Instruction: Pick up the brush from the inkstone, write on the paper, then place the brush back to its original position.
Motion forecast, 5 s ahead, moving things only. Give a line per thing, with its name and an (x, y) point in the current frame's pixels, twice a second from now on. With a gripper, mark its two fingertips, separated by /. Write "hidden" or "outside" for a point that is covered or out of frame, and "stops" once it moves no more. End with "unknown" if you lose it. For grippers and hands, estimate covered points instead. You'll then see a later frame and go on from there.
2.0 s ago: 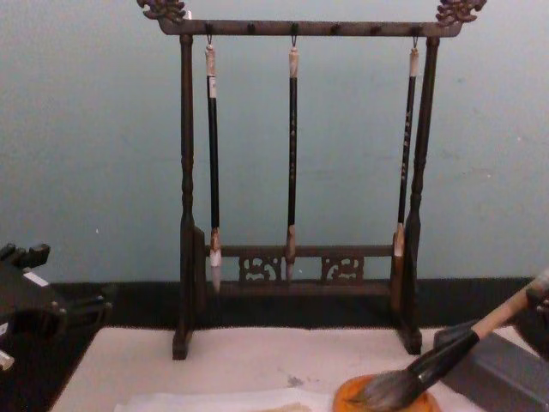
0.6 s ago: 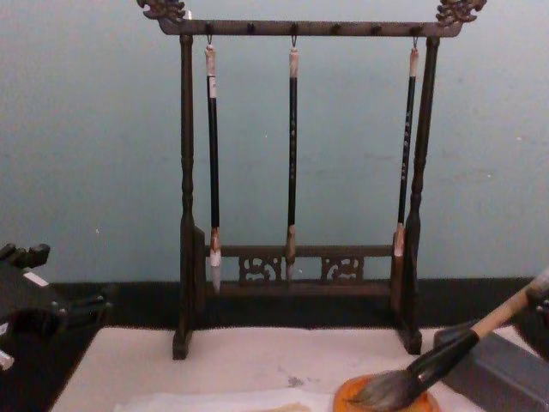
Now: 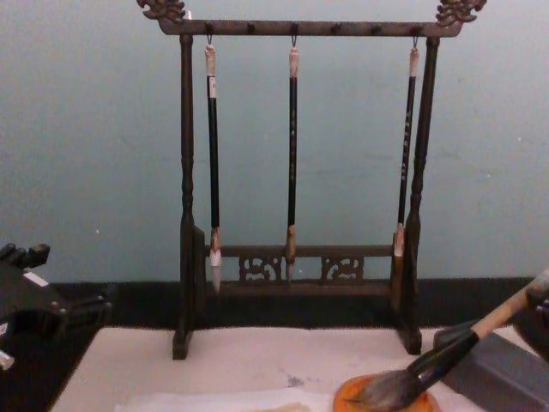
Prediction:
right gripper: (529, 297)/(547, 313) (528, 293)/(547, 309) (530, 275)/(547, 298) (519, 271)/(547, 297) (510, 273)/(547, 297) (502, 270)/(544, 294) (494, 268)/(541, 292) (486, 265)/(537, 289) (485, 263)/(536, 288) (487, 265)/(535, 287) (493, 273)/(532, 288)

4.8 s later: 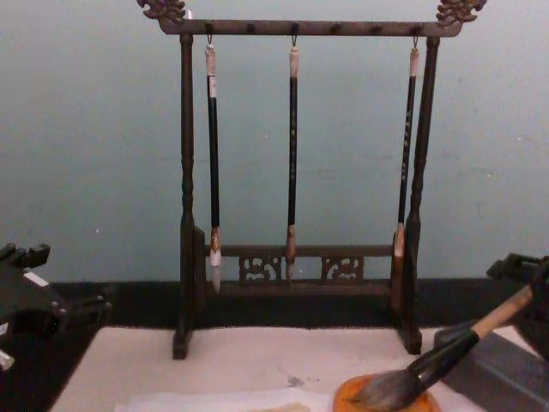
large calligraphy brush with wooden handle: (451, 348) (452, 348) (452, 348) (452, 348) (454, 323) (446, 290) (420, 263) (375, 259) (326, 270) (287, 284) (272, 299)
right gripper: (490, 271)/(534, 288) (499, 278)/(526, 286) (504, 282)/(522, 285) (504, 282)/(522, 285) (499, 247)/(519, 250) (480, 206)/(499, 210) (442, 172)/(461, 178) (384, 163)/(402, 171) (321, 171)/(340, 183) (273, 185)/(292, 198) (252, 201)/(271, 215)

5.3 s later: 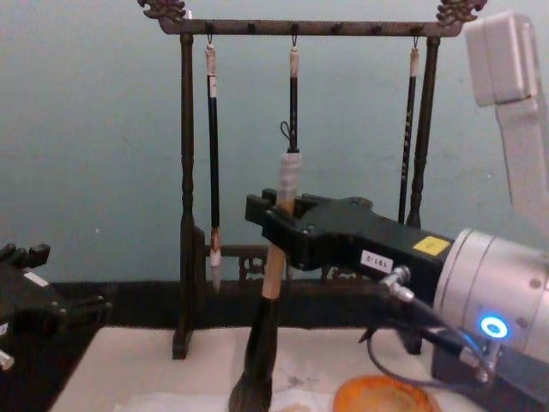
large calligraphy brush with wooden handle: (269, 305) (288, 305) (306, 305) (329, 289) (358, 251) (400, 241) (451, 275) (461, 315) (458, 330) (455, 335) (453, 341)
right gripper: (249, 208)/(268, 222) (267, 209)/(286, 224) (284, 210)/(305, 226) (313, 193)/(334, 209) (358, 149)/(379, 163) (417, 139)/(438, 150) (487, 180)/(507, 186) (508, 220)/(527, 225) (506, 242)/(525, 248) (502, 251)/(521, 257) (500, 260)/(520, 265)

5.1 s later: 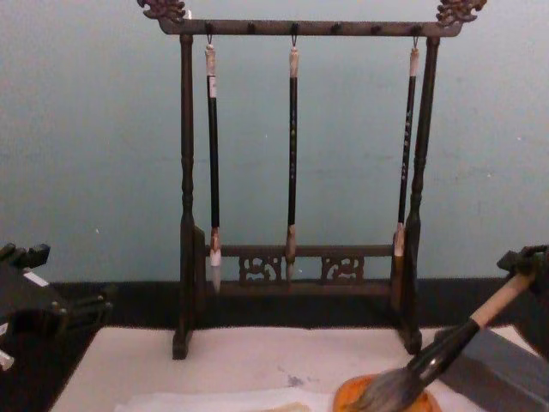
large calligraphy brush with wooden handle: (453, 342) (454, 344) (454, 344) (454, 351) stops
right gripper: (500, 262)/(520, 266) (502, 266)/(521, 270) (499, 262)/(526, 267) (491, 251)/(540, 272) (488, 245)/(541, 272) (493, 251)/(544, 275) (516, 261)/(547, 285) outside outside outside (457, 321)/(525, 269)

